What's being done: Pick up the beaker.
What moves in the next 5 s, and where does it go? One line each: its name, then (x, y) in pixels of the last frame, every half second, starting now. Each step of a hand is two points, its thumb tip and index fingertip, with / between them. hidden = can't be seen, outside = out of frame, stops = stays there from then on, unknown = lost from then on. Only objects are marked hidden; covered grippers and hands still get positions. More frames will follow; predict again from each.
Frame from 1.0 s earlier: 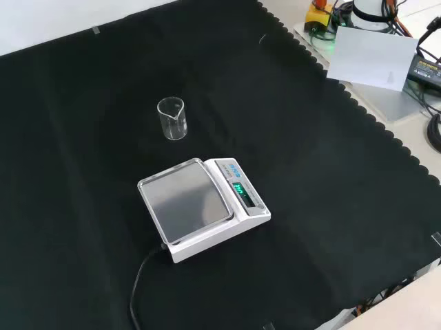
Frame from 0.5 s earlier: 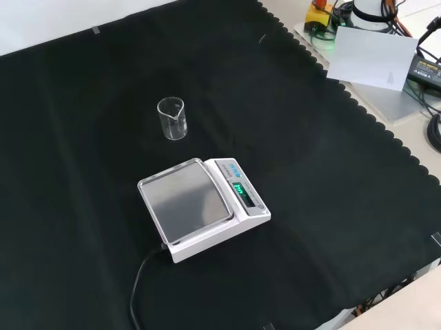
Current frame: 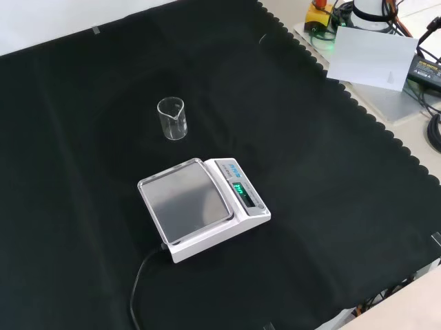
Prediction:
white five-fingered robot hand: outside outside outside (220, 49)/(157, 37) (202, 75)/(139, 67) (196, 94)/(135, 88) (197, 105)/(138, 100) (208, 115)/(148, 117) (208, 120)/(150, 124) (202, 121)/(146, 123) (196, 121)/(153, 123)

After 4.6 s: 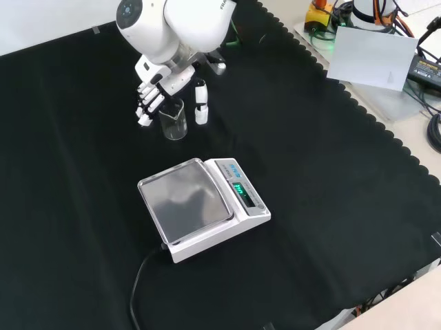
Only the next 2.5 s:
clear glass beaker: (172, 118) (174, 118) (176, 118) (177, 116) (175, 105) (172, 96)
white five-fingered robot hand: (201, 122)/(145, 123) (195, 121)/(155, 123) (190, 122)/(164, 124) (191, 121)/(164, 122) (189, 111)/(162, 111) (187, 102)/(158, 100)

